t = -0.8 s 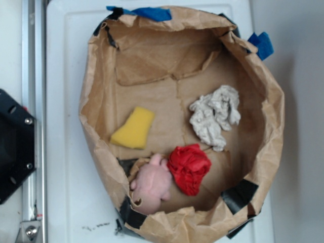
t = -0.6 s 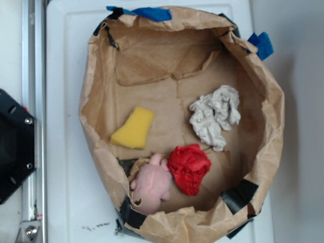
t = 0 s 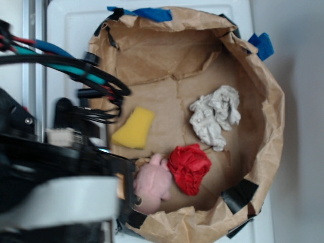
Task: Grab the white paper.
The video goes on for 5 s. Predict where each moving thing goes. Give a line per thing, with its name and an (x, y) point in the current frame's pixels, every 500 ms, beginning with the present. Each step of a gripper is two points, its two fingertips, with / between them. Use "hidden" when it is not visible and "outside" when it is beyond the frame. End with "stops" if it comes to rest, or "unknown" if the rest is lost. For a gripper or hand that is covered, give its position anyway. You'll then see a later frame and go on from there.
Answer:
crumpled white paper: (215, 116) (215, 116) (215, 116) (215, 116) (215, 116) (215, 116) (215, 116) (215, 116) (215, 118) (218, 120) (220, 122)
black robot gripper: (104, 147)/(101, 208) (180, 136)/(175, 197) (192, 119)/(188, 180) (182, 102)/(185, 163) (190, 98)/(196, 157) (203, 96)/(210, 153) (214, 94)/(221, 149) (221, 91)/(226, 143) (219, 94)/(222, 139) (218, 103)/(219, 133) (217, 110)/(218, 129)

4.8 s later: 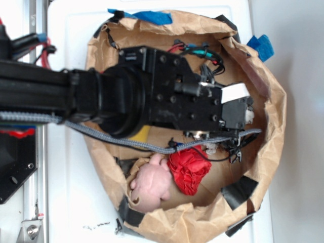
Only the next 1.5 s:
crumpled white paper: (221, 121) (219, 124) (217, 126) (215, 128)
crumpled red paper: (189, 168) (190, 171) (190, 174) (190, 176)
black robot gripper: (218, 109)/(219, 128) (216, 111)/(217, 130) (214, 112)/(216, 132) (213, 114)/(215, 134)

